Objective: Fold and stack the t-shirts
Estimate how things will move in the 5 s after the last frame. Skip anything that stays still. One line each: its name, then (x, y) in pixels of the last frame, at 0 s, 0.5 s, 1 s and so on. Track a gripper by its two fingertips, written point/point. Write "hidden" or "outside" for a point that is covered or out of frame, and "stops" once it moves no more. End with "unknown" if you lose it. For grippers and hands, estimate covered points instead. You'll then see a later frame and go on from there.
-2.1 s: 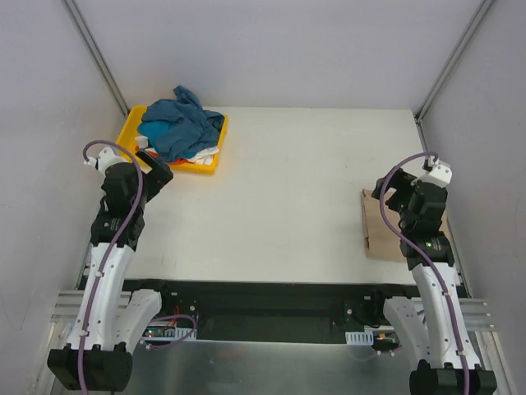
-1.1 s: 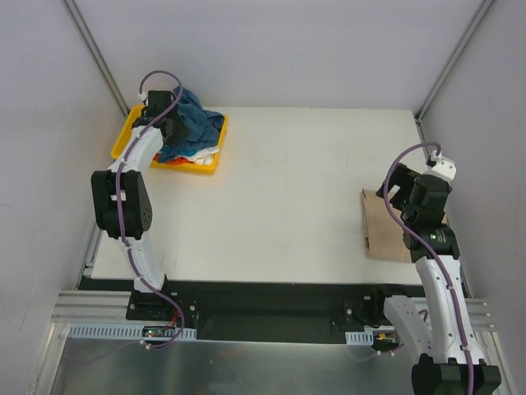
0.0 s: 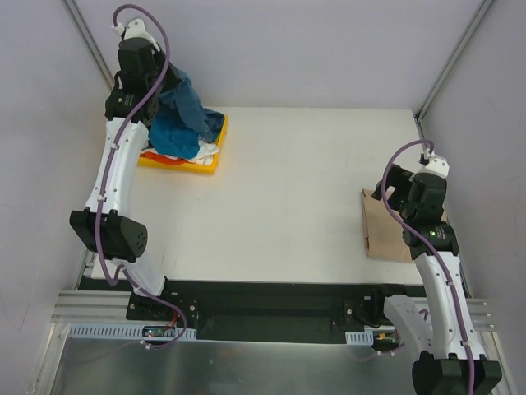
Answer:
dark blue t-shirt: (187, 105) (247, 135) (302, 173) (311, 224) (302, 225) (301, 224) (294, 221) (294, 219) (296, 217) (297, 204) (293, 124)
robot's left gripper: (175, 70)/(177, 69) (232, 27)/(234, 27) (295, 55)/(297, 56) (240, 169)/(242, 170) (217, 190)/(218, 190) (216, 192)/(217, 191) (212, 192)/(214, 192) (211, 192)/(212, 191) (213, 182)/(215, 182) (212, 156)/(213, 155) (205, 78)/(207, 78)
robot's right gripper: (379, 184)/(408, 195) (379, 183)/(408, 193) (383, 182)/(413, 193) (365, 197)/(392, 207) (351, 242)/(376, 257) (351, 250)/(371, 266) (352, 248)/(355, 249) (357, 240)/(357, 240) (362, 216)/(362, 216) (369, 181)/(369, 181) (377, 95)/(377, 95)

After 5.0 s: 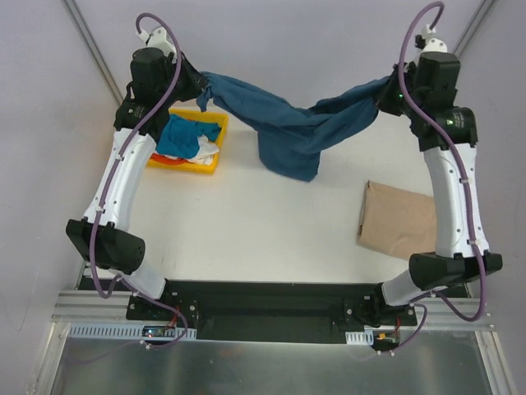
dark blue t-shirt: (293, 120) (284, 201) (289, 215) (291, 221) (291, 221) (293, 223) (300, 231) (303, 233) (303, 233) (291, 238) (284, 241)
robot's left gripper: (205, 78)/(206, 78) (187, 194)/(201, 187) (184, 218)/(209, 203) (194, 238)/(219, 223) (185, 250)/(208, 231) (183, 255)/(205, 235) (181, 260)/(202, 239) (181, 244)/(195, 230) (197, 225)/(198, 224) (188, 210)/(189, 210) (182, 191)/(182, 190)
robot's right gripper: (377, 95)/(377, 95) (371, 204)/(371, 204) (377, 230)/(379, 231) (369, 219)/(398, 232) (308, 182)/(335, 185) (274, 177)/(296, 181) (300, 201)/(324, 208) (302, 206)/(326, 213) (304, 207)/(328, 214) (293, 228)/(318, 233) (283, 217)/(308, 218)

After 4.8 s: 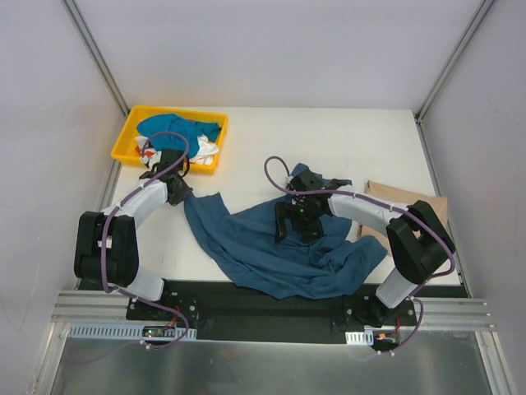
dark blue t-shirt: (284, 241) (284, 240) (284, 239) (284, 239) (284, 239) (278, 222) (264, 199) (254, 178) (247, 218) (262, 203) (265, 217)
robot's left gripper: (182, 197)/(183, 197) (181, 195)/(182, 194) (179, 195)/(179, 194) (179, 196)/(179, 196) (178, 196)/(179, 195) (175, 168)/(175, 168) (172, 124)/(172, 124) (132, 118)/(133, 118) (41, 145)/(42, 146) (179, 25)/(180, 25) (219, 114)/(237, 113)
robot's right gripper: (277, 242)/(301, 242) (306, 166)/(332, 171) (286, 154)/(308, 155) (291, 164)/(305, 163) (302, 167)/(302, 167) (320, 139)/(320, 139) (340, 118)/(340, 118) (402, 123)/(402, 123) (457, 151)/(457, 151) (411, 100)/(411, 100) (361, 135)/(382, 137)

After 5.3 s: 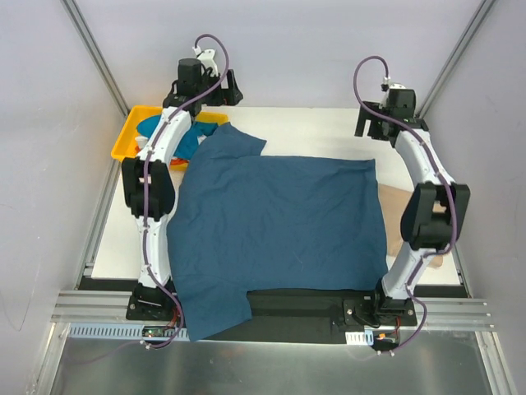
dark blue t-shirt: (266, 226) (266, 226) (266, 226) (266, 226) (266, 226) (266, 226) (266, 226) (266, 223) (267, 212) stops
yellow bin of clothes: (170, 139) (170, 139) (170, 139) (170, 131) (170, 122) stops
robot's left gripper: (220, 95)/(243, 95) (201, 146)/(228, 142) (170, 184)/(193, 168) (172, 155)/(192, 140) (176, 145)/(195, 130) (170, 144)/(190, 128) (215, 173)/(239, 164) (227, 173)/(251, 166) (228, 155)/(251, 149) (230, 153)/(254, 149) (215, 216)/(242, 211)
robot's right gripper: (358, 131)/(384, 135) (337, 168)/(363, 171) (313, 197)/(337, 198) (311, 195)/(336, 196) (314, 195)/(339, 196) (315, 193)/(340, 194) (319, 196)/(345, 200) (327, 194)/(351, 201) (329, 176)/(352, 184) (331, 170)/(356, 178) (338, 188)/(363, 195)

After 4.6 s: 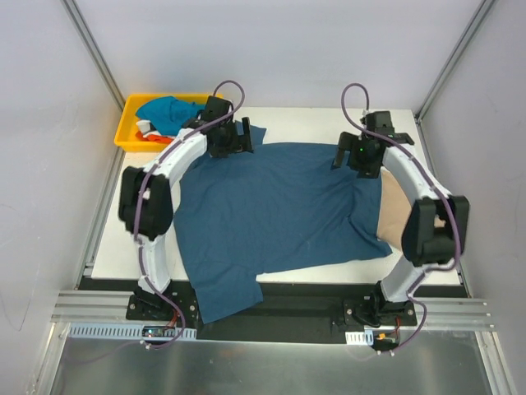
robot's left gripper: (229, 155)/(254, 151) (211, 230)/(238, 224) (200, 290)/(228, 279) (197, 305)/(221, 295) (194, 317)/(212, 313) (210, 313)/(214, 313) (219, 296)/(220, 295) (216, 276)/(217, 276) (214, 271)/(215, 271) stops
robot's right gripper: (332, 168)/(357, 176) (339, 188)/(364, 195) (339, 187)/(365, 194) (339, 187)/(365, 194) (340, 187)/(366, 195) (343, 188)/(369, 195) (347, 202)/(373, 213) (361, 249)/(384, 264) (367, 248)/(379, 256) (363, 245)/(374, 253) (368, 256)/(369, 257)

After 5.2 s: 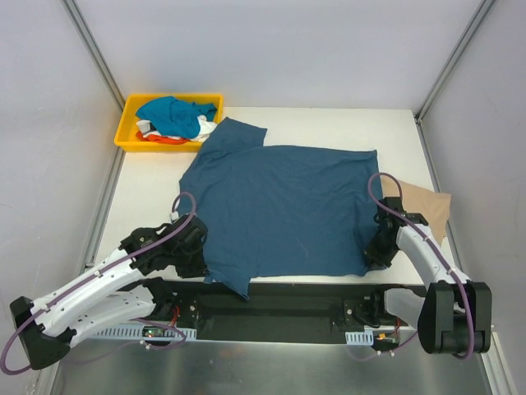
dark blue t-shirt: (274, 208) (273, 206) (275, 195) (275, 195) (275, 194) (275, 194) (275, 194) (275, 191) stops
robot's left gripper: (207, 273)/(208, 273) (209, 255)/(209, 254) (209, 212)/(210, 211) (207, 194)/(208, 193) (214, 192)/(215, 192) (214, 194)/(214, 194) (213, 196)/(214, 196) (205, 191)/(206, 191) (205, 175)/(205, 175) (197, 169)/(224, 164) (193, 193)/(220, 185)
robot's right gripper: (368, 265)/(369, 265) (367, 251)/(368, 252) (368, 219)/(369, 220) (363, 203)/(367, 205) (368, 207)/(379, 209) (368, 207)/(378, 209) (372, 211)/(374, 211) (385, 201)/(385, 201) (388, 200)/(388, 200) (381, 191)/(398, 196) (354, 196)/(382, 205)

